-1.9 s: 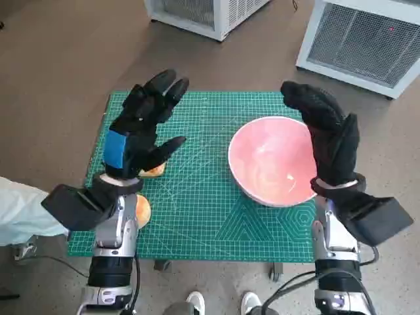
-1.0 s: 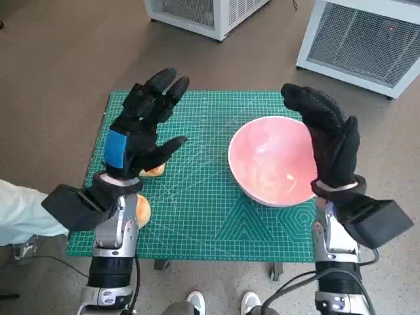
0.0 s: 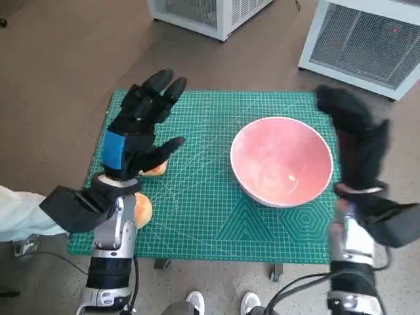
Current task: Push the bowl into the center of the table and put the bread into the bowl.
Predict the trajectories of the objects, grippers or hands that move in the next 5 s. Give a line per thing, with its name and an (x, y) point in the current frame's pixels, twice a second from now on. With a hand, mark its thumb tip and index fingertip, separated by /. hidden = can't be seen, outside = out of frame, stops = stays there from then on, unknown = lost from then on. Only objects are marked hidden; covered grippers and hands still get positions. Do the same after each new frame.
pink bowl: (279, 161) (279, 161) (279, 161) (271, 160) (253, 158) (238, 157) (227, 156) (221, 155) stops
left robot hand: (182, 140)/(170, 72) (182, 141)/(169, 74) (182, 141)/(170, 75) (179, 143)/(166, 77) (170, 147)/(156, 80) (164, 149)/(148, 82) (162, 149)/(145, 82) (161, 148)/(143, 81) (164, 144)/(146, 77) (172, 133)/(154, 59) (178, 133)/(165, 53)
right robot hand: (386, 121)/(318, 90) (419, 125)/(369, 94) (400, 129)/(356, 111) (369, 128)/(334, 118) (343, 122)/(313, 112) (331, 115)/(299, 106) (322, 109)/(290, 101) (324, 96)/(290, 88) (344, 73)/(306, 61) (351, 86)/(284, 59) (353, 99)/(276, 66)

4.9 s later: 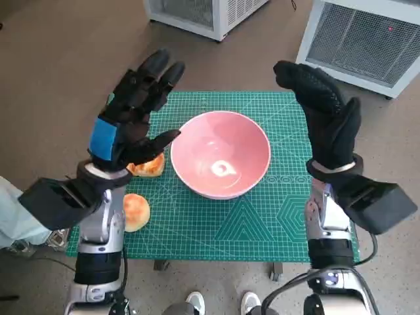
oblong ridged bread: (140, 161) (140, 161) (140, 161) (140, 161) (140, 161) (140, 161) (140, 161) (140, 161) (140, 161) (138, 154) (136, 130)
left robot hand: (179, 132)/(165, 52) (175, 135)/(163, 55) (139, 137)/(139, 63) (120, 147)/(131, 82) (125, 163)/(146, 109) (130, 170)/(154, 123) (133, 173)/(155, 134) (136, 175)/(157, 145) (138, 175)/(155, 146) (136, 167)/(155, 137) (132, 144)/(153, 110)
right robot hand: (355, 99)/(278, 66) (346, 101)/(271, 68) (342, 101)/(269, 70) (338, 101)/(267, 71) (338, 102)/(267, 72) (339, 102)/(268, 72) (340, 102)/(269, 73) (340, 103)/(270, 74) (343, 103)/(271, 75) (342, 103)/(269, 76) (341, 104)/(268, 77)

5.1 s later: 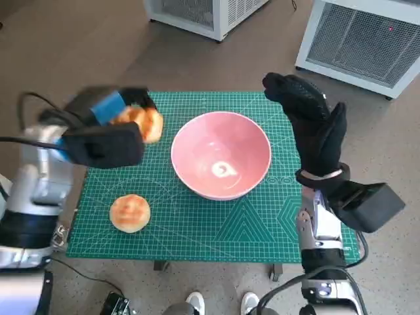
oblong ridged bread: (135, 124) (150, 102) (210, 124) (230, 140) (225, 155) (218, 162) (214, 166) (219, 163) stops
left robot hand: (131, 139)/(153, 104) (143, 122)/(172, 82) (196, 139)/(232, 106) (217, 153)/(252, 126) (220, 160)/(254, 125) (183, 170)/(220, 118) (140, 184)/(180, 119) (111, 216)/(153, 149) (104, 229)/(144, 167) (115, 231)/(150, 177) (123, 228)/(156, 183)
right robot hand: (341, 104)/(268, 77) (343, 104)/(269, 77) (346, 106)/(272, 78) (350, 109)/(277, 79) (353, 111)/(280, 80) (348, 111)/(275, 81) (341, 110)/(267, 83) (331, 109)/(257, 84) (327, 108)/(252, 85) (327, 107)/(252, 86) (331, 108)/(256, 86)

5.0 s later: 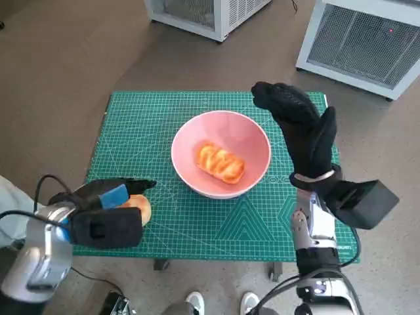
round bread bun: (131, 212) (131, 212) (129, 205) (128, 198) (130, 161) (154, 124) (197, 123) (226, 138) (227, 154) (217, 170) (213, 177)
left robot hand: (123, 228)/(156, 183) (129, 226)/(154, 189) (126, 220)/(151, 186) (123, 213)/(148, 184) (122, 179)/(149, 147) (145, 144)/(175, 106) (186, 139)/(218, 106) (214, 152)/(248, 123) (219, 165)/(255, 127) (219, 163)/(251, 104) (218, 143)/(225, 67)
right robot hand: (331, 108)/(256, 86) (335, 108)/(261, 85) (332, 108)/(258, 86) (329, 108)/(256, 86) (327, 108)/(255, 87) (329, 108)/(257, 86) (335, 111)/(263, 88) (343, 114)/(270, 89) (347, 117)/(274, 90) (350, 117)/(277, 90) (353, 114)/(280, 87)

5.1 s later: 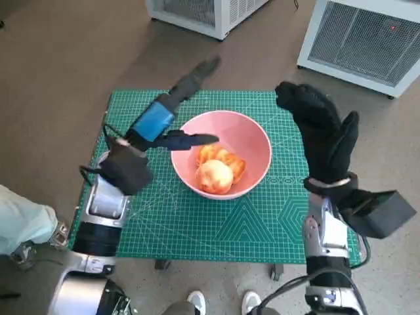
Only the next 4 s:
left robot hand: (217, 138)/(218, 59) (209, 125)/(192, 53) (203, 128)/(190, 51) (197, 134)/(187, 54) (190, 137)/(181, 58) (185, 139)/(175, 63) (184, 141)/(175, 69) (184, 139)/(173, 69) (185, 138)/(173, 70)
right robot hand: (354, 113)/(280, 86) (351, 105)/(280, 78) (349, 102)/(278, 74) (344, 102)/(276, 75) (341, 104)/(275, 77) (338, 107)/(277, 82) (335, 111)/(278, 88) (331, 106)/(275, 85) (331, 105)/(275, 85)

